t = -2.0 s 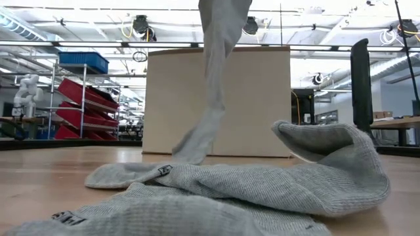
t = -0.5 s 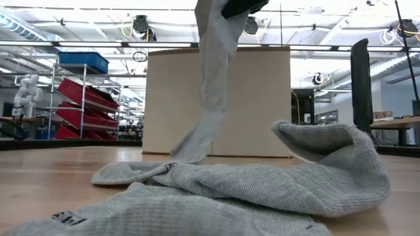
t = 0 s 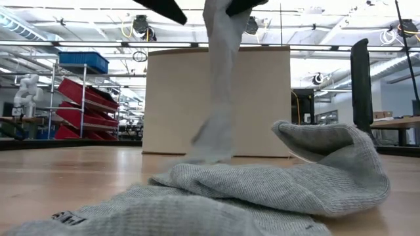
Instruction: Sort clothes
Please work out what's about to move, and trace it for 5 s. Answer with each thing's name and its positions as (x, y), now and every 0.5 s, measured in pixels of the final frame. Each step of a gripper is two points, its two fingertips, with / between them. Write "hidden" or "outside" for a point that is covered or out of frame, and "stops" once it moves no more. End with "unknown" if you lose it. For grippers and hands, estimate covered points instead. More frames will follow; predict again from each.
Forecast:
grey sock: (217, 95) (224, 41) (206, 16) hidden hidden hidden hidden hidden hidden hidden hidden
robot's left gripper: (188, 23)/(187, 22) (167, 46)/(167, 49) (155, 77)/(154, 81) (159, 75)/(158, 78) (159, 75)/(158, 79) (159, 74)/(158, 78) (159, 75)/(158, 78) (166, 72)/(162, 69) (203, 43)/(192, 21) (266, 78)/(262, 30) (272, 155)/(283, 118)
robot's right gripper: (231, 14)/(231, 14) outside outside (213, 65)/(213, 65) (204, 121)/(205, 121) (204, 103)/(205, 103) (209, 46)/(215, 48) (227, 21)/(232, 28) (249, 24)/(250, 34) (257, 8)/(258, 20) (258, 7)/(258, 19)

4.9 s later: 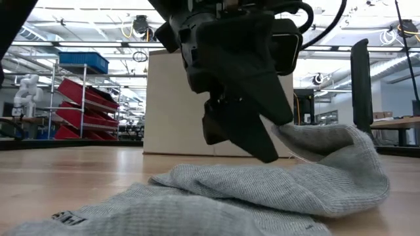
grey sock: (243, 190) (243, 190) (243, 190) (241, 187) (242, 165) (244, 119) (236, 101) (222, 95) (223, 94) (223, 94) (243, 90)
robot's left gripper: (272, 155)/(283, 118) (277, 151)/(288, 114) (285, 141)/(290, 121) (284, 136)/(284, 130) (270, 35)/(270, 35) outside (230, 5)/(230, 5) outside outside outside (189, 12)/(186, 9)
robot's right gripper: (258, 7)/(258, 19) (258, 7)/(259, 19) (258, 7)/(258, 19) (258, 7)/(258, 19) (259, 8)/(259, 20) (273, 6)/(269, 18) (272, 35)/(264, 42) outside (229, 11)/(215, 23) (227, 29)/(226, 29) (244, 25)/(243, 25)

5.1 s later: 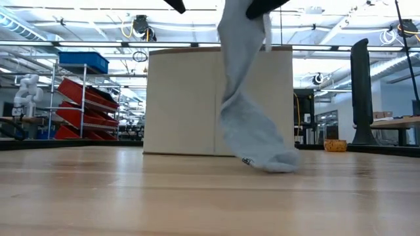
grey sock: (248, 89) (241, 46) (221, 17) (209, 30) (199, 43) hidden hidden hidden hidden hidden hidden
cardboard box: (219, 102) (219, 102) (219, 102) (219, 102) (219, 102) (219, 102) (223, 102) (232, 102) stops
robot's left gripper: (185, 13)/(182, 11) (153, 16)/(150, 15) (146, 26)/(143, 21) outside outside stops
robot's right gripper: (250, 17)/(250, 17) outside outside (221, 2)/(221, 2) (198, 61)/(198, 61) (196, 95)/(196, 95) (211, 115)/(211, 115) (209, 101)/(210, 101) (211, 65)/(218, 69) (234, 17)/(238, 25) outside

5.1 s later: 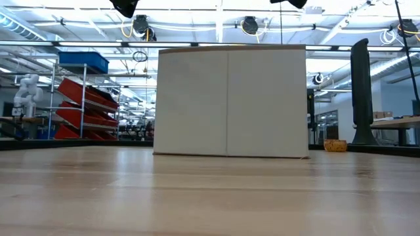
robot's left gripper: outside outside outside outside (156, 1)/outside outside outside outside outside (104, 12)/(97, 3) (110, 33)/(104, 25)
robot's right gripper: outside/(270, 1) (309, 43)/(309, 44) (305, 77)/(305, 77) (289, 82)/(289, 82) (301, 76)/(301, 76) outside outside outside outside (310, 9)/(310, 9) (309, 33)/(309, 33)

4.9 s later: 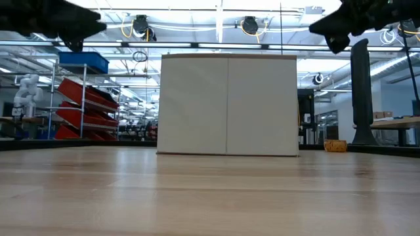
robot's left gripper: (108, 27)/(102, 18) (113, 47)/(106, 38) (114, 59)/(107, 50) (114, 59)/(107, 50) (114, 61)/(107, 52) (111, 78)/(105, 72) (113, 81)/(108, 76) stops
robot's right gripper: (309, 29)/(309, 29) (310, 51)/(310, 51) (317, 62)/(317, 62) (319, 62)/(319, 62) (320, 72)/(320, 72) (318, 82)/(318, 82) stops

